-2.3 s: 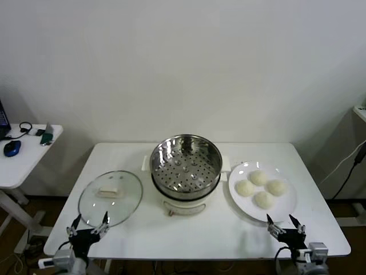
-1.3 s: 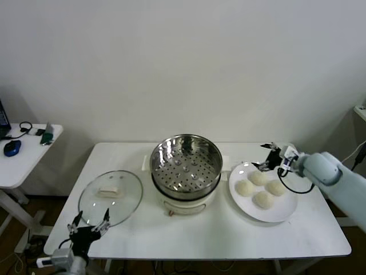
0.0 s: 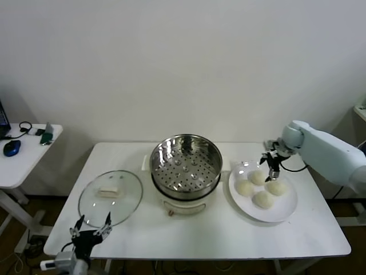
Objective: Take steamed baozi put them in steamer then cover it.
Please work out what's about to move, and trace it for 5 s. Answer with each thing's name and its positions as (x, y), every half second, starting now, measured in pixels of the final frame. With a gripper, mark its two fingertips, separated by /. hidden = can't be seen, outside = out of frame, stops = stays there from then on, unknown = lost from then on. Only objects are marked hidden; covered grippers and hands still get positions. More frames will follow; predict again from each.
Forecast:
white baozi: (259, 178) (258, 177) (258, 173) (246, 146) (217, 134) (194, 142) (190, 150) (189, 151) stops
robot's right gripper: (263, 167)/(268, 184) (260, 170)/(264, 186) (259, 168)/(262, 182) (243, 133)/(252, 147) (201, 125)/(217, 136) (186, 141)/(203, 147) (183, 149)/(199, 155) (180, 147)/(199, 155) (215, 124)/(231, 139) (258, 155)/(266, 175) (256, 175)/(260, 194)

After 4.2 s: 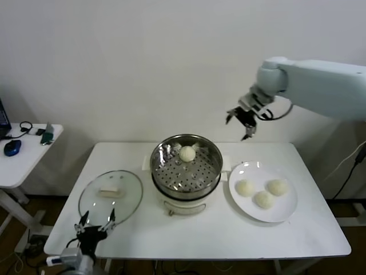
white baozi: (245, 188) (245, 188) (245, 188) (244, 187) (244, 182) (247, 163) (210, 135) (180, 151) (175, 159) (169, 167) (169, 167)
robot's left gripper: (89, 210)/(114, 207) (87, 209)/(112, 206) (85, 213)/(110, 210) (84, 215)/(110, 212) (84, 215)/(109, 212) (85, 212)/(111, 208) (85, 209)/(110, 206) (83, 209)/(109, 206) (83, 210)/(109, 206) (83, 209)/(109, 206) (86, 206)/(112, 203)
robot's right gripper: (241, 130)/(253, 149) (259, 167)/(264, 187) (253, 178)/(256, 196) (246, 180)/(249, 198) (245, 179)/(247, 194) (245, 151)/(248, 167) (206, 132)/(210, 149) (178, 148)/(183, 165) (170, 159)/(175, 174) (170, 157)/(176, 176) (215, 142)/(223, 162)

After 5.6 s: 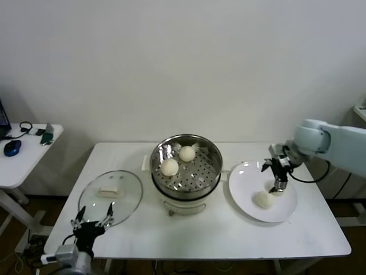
white baozi: (264, 200) (264, 200) (264, 199) (262, 190) (259, 167) (208, 141) (197, 162) (185, 183) stops
robot's right gripper: (267, 175)/(274, 196) (269, 185)/(274, 205) (265, 191)/(270, 211) (265, 192)/(269, 209) (253, 155)/(261, 171) (199, 140)/(214, 152) (181, 169)/(198, 175) (180, 180)/(197, 186) (179, 171)/(200, 179) (222, 137)/(238, 154) (272, 154)/(281, 173)

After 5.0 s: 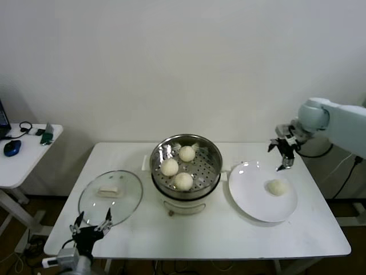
white baozi: (277, 187) (277, 187) (277, 187) (278, 187) (274, 179) (251, 152) (208, 141) (203, 159) (203, 166) stops
robot's left gripper: (84, 210)/(110, 207) (84, 213)/(109, 210) (84, 214)/(110, 211) (84, 215)/(110, 211) (85, 213)/(110, 209) (86, 209)/(111, 205) (84, 206)/(110, 203) (82, 206)/(108, 203) (82, 206)/(108, 203) (81, 204)/(107, 200) (80, 196)/(106, 194)
robot's right gripper: (274, 155)/(282, 175) (279, 174)/(286, 193) (278, 180)/(285, 198) (280, 181)/(286, 197) (276, 174)/(281, 189) (251, 141)/(256, 157) (209, 136)/(214, 153) (206, 155)/(212, 171) (204, 157)/(211, 175) (201, 137)/(206, 157) (215, 97)/(205, 116)

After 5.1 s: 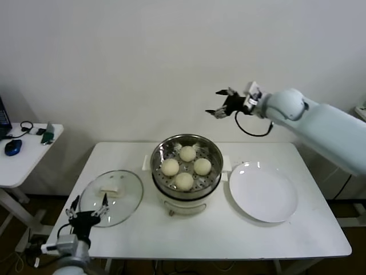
glass lid with white handle: (110, 198) (110, 198) (110, 198) (110, 198) (110, 198) (110, 198) (110, 198) (109, 196) (107, 193) (97, 175) (112, 162)
robot's left gripper: (79, 195)/(106, 192) (80, 187)/(107, 186) (78, 178)/(106, 181) (77, 174)/(99, 184) (97, 183)/(106, 195) (100, 181)/(107, 194) (102, 176)/(108, 188) (106, 183)/(108, 186) (104, 180)/(105, 181) (88, 159)/(88, 160) (101, 143)/(102, 144)
robot's right gripper: (220, 96)/(209, 114) (265, 114)/(247, 124) (292, 172)/(271, 176) (290, 194)/(268, 195) (288, 201)/(266, 201) (291, 202)/(269, 202) stops

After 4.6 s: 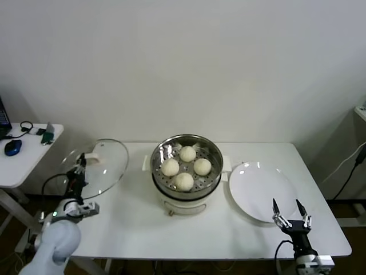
glass lid with white handle: (93, 169) (117, 160) (151, 154) (180, 151) (193, 159) (191, 160) (189, 161) stops
robot's left gripper: (84, 153)/(85, 154) (107, 142)/(108, 144) (139, 132)/(140, 134) (176, 130)/(177, 132) (188, 139)/(188, 141) (185, 142)/(185, 144) (183, 144)/(184, 145) (183, 145)/(183, 147) (183, 140)/(185, 151) (172, 141)/(182, 159) (127, 151)/(150, 162)

